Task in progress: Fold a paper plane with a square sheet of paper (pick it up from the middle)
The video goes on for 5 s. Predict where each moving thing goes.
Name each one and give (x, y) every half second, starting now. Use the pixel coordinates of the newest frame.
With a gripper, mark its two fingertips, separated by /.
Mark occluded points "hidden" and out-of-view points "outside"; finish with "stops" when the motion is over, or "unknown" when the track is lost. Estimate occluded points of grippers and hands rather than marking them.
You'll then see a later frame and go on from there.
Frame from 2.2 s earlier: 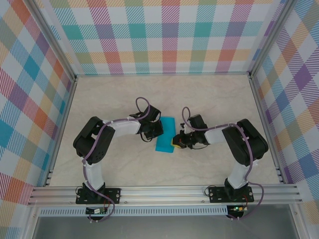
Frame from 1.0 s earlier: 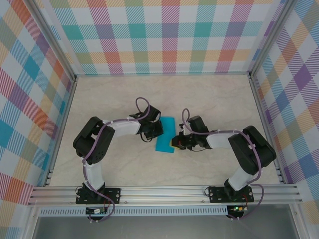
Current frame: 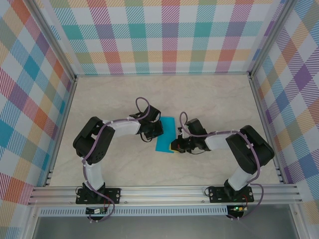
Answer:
robot's right gripper: (170, 149)/(170, 149) (170, 147)/(170, 147) (170, 131)/(170, 131) (171, 134)/(171, 134) (171, 130)/(171, 130) (171, 127)/(171, 127) (173, 127)/(173, 127) (172, 121)/(172, 121) (173, 123)/(173, 123) (174, 118)/(174, 118) (175, 120)/(175, 120)

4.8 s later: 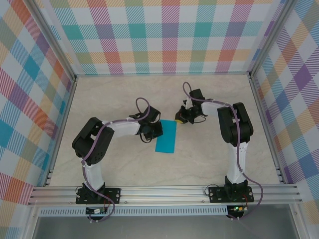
robot's left gripper: (160, 135)/(160, 135) (160, 135)/(160, 135) (158, 138)/(158, 138) (156, 139)/(159, 137) (155, 138)/(159, 136) (155, 139)/(160, 136) (154, 137)/(159, 134) (153, 137)/(159, 133) (153, 141)/(159, 136) (153, 146)/(160, 141) (155, 151)/(161, 146)
robot's right gripper: (175, 120)/(175, 120) (177, 117)/(178, 118) (177, 129)/(180, 131) (171, 136)/(175, 138) (170, 139)/(174, 141) stops

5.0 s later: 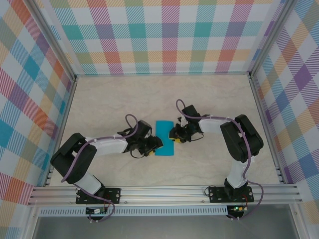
robot's left gripper: (155, 151)/(162, 146) (154, 152)/(161, 147) (155, 152)/(161, 148) (158, 149)/(164, 145) (162, 145)/(169, 140) (161, 144)/(168, 139) (160, 143)/(168, 137) (161, 134)/(167, 129) (160, 136)/(161, 135) (160, 136)/(160, 135) (162, 136)/(163, 135)
robot's right gripper: (169, 139)/(173, 140) (169, 139)/(173, 140) (169, 139)/(173, 141) (169, 139)/(173, 141) (169, 139)/(173, 140) (169, 138)/(173, 140) (169, 138)/(173, 140) (169, 138)/(173, 140) (170, 137)/(174, 139) (171, 139)/(177, 141) (162, 145)/(171, 145)

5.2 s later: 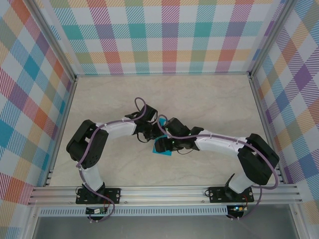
robot's left gripper: (162, 136)/(163, 135) (162, 137)/(163, 136) (162, 137)/(163, 136) (162, 136)/(163, 136) (162, 135)/(163, 135) (156, 133)/(163, 130) (151, 138)/(156, 135) (159, 147)/(162, 145) (157, 150)/(159, 149) stops
robot's right gripper: (157, 148)/(168, 146) (151, 146)/(162, 143) (153, 145)/(163, 142) (156, 148)/(164, 145) (161, 146)/(163, 145) (164, 144)/(165, 144) (173, 140)/(174, 140) stops

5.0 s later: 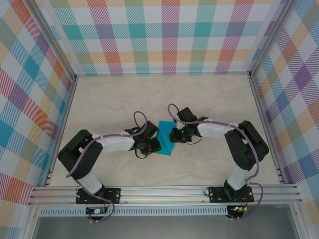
robot's right gripper: (171, 140)/(173, 141) (169, 140)/(172, 140) (168, 139)/(171, 139) (168, 139)/(170, 139) (168, 138)/(170, 138) (167, 138)/(170, 138) (167, 138)/(170, 138) (167, 143)/(172, 143) (161, 146)/(167, 145) (160, 147)/(166, 147) (162, 143)/(166, 143)

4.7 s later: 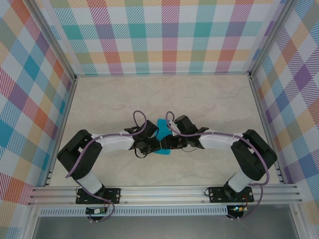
robot's left gripper: (155, 149)/(158, 148) (155, 149)/(158, 148) (155, 149)/(158, 148) (155, 149)/(158, 148) (155, 149)/(157, 148) (155, 149)/(157, 148) (155, 149)/(157, 148) (155, 149)/(158, 148) (159, 136)/(159, 136) (164, 135)/(164, 135) (163, 138)/(163, 138)
robot's right gripper: (161, 146)/(166, 146) (160, 140)/(164, 140) (162, 142)/(162, 142) (167, 140)/(167, 140) (169, 139)/(169, 139) stops

